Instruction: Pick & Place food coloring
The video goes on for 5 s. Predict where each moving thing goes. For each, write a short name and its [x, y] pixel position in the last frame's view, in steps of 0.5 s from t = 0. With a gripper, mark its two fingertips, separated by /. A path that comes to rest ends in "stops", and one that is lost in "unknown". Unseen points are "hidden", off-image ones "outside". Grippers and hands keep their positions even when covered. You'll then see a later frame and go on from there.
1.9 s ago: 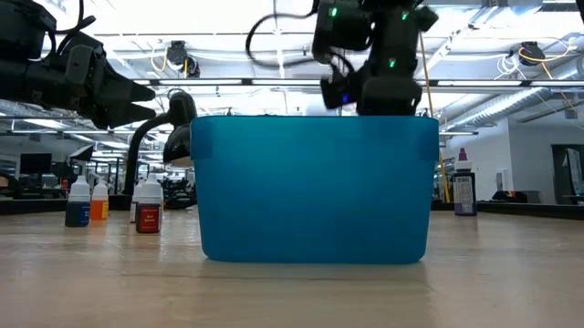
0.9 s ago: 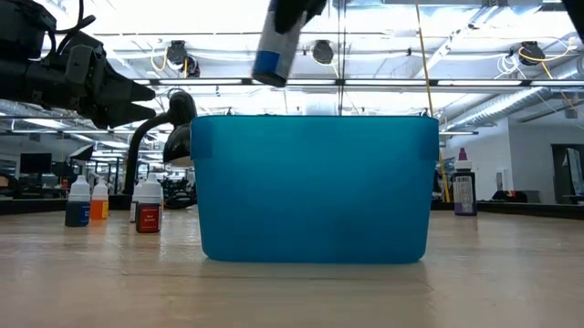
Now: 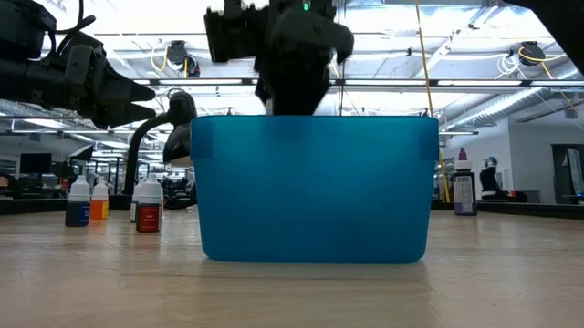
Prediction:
robot's right gripper: [281, 156]/[277, 156] [272, 175]/[269, 174] [286, 124]/[284, 130] [336, 98]/[339, 96] [368, 155]/[373, 152] [366, 180]/[373, 178] [366, 198]/[372, 196] [365, 208]/[371, 206] [367, 207]/[369, 206] [346, 131]/[347, 133] outside

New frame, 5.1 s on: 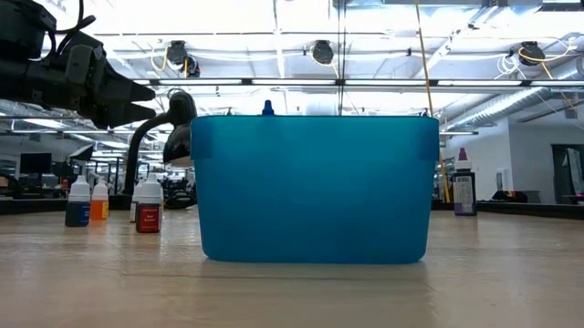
robot's right gripper: outside [313, 147]/[310, 148] [308, 204]/[306, 203] [317, 215]/[312, 212] [303, 99]/[300, 110] [299, 34]/[303, 41] [332, 104]/[345, 108] [335, 138]/[347, 140] [343, 183]/[353, 181] [344, 184]/[350, 182] [338, 151]/[342, 151]

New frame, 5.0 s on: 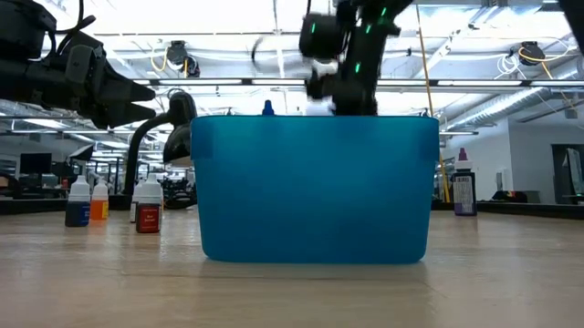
black food coloring bottle: hidden [329, 66] [339, 132] [341, 151] hidden hidden [344, 170] stops
blue plastic bin: [314, 189] [314, 189] [314, 189] [315, 189] [318, 189] [321, 189] [328, 189] stops
robot's right gripper: [338, 151]/[342, 151] [316, 53]/[315, 62] [330, 112]/[328, 115] [337, 146]/[334, 146] [348, 164]/[345, 164] [344, 165]/[341, 166] [358, 106]/[356, 113] [414, 97]/[423, 92] [431, 122]/[443, 117] [454, 151]/[466, 146] [452, 172]/[463, 167]

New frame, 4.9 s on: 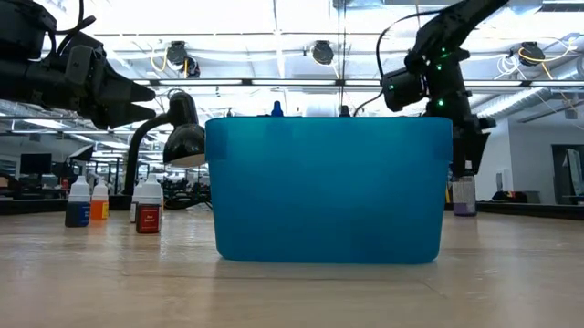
purple food coloring bottle: [464, 184] [465, 184] [452, 165] [392, 91] hidden hidden [310, 116] [317, 163] [316, 170] stops
robot's right gripper: [455, 168]/[467, 163] [458, 181]/[470, 176] [449, 180]/[454, 178] [366, 18]/[365, 32] outside [321, 78]/[316, 86] [327, 136]/[318, 137] [339, 172]/[331, 169] [335, 161]/[328, 159] [488, 35]/[487, 57] outside

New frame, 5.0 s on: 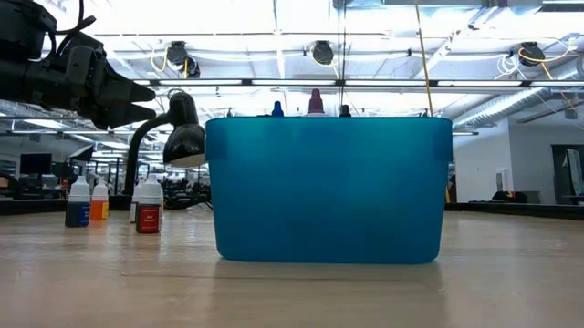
purple food coloring bottle: [316, 170] [316, 170] [316, 170] [316, 170] [316, 170] [316, 170] [316, 170] [305, 170] [297, 170] stops
green food coloring bottle: hidden hidden hidden hidden [391, 0] [339, 11] [379, 71] [387, 84] [373, 73] [357, 67] [350, 87]
blue plastic bin: [328, 189] [328, 189] [328, 189] [328, 189] [328, 189] [328, 189] [328, 189] [293, 188] [270, 188] stops
robot's right gripper: outside outside outside outside outside outside/[332, 3] [388, 79]/[383, 89] [377, 86]/[372, 97] [378, 79]/[373, 92] [359, 63]/[354, 77] [340, 64]/[336, 78]

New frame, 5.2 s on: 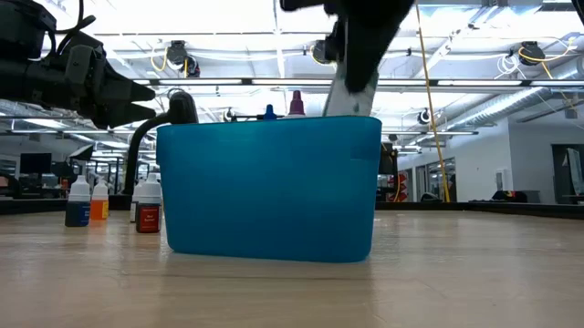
blue food coloring bottle: [270, 170] [276, 169] [284, 169] stops
purple food coloring bottle: [297, 170] [308, 170] stops
green food coloring bottle: [350, 102] [361, 162] [361, 171] stops
blue plastic bin: [270, 188] [310, 189] [338, 189] stops
robot's right gripper: [347, 90]/[343, 100] [369, 139]/[363, 144] [365, 150]/[362, 157] [368, 138]/[366, 152] outside outside outside outside outside outside/[464, 13] [484, 38]/[460, 54]

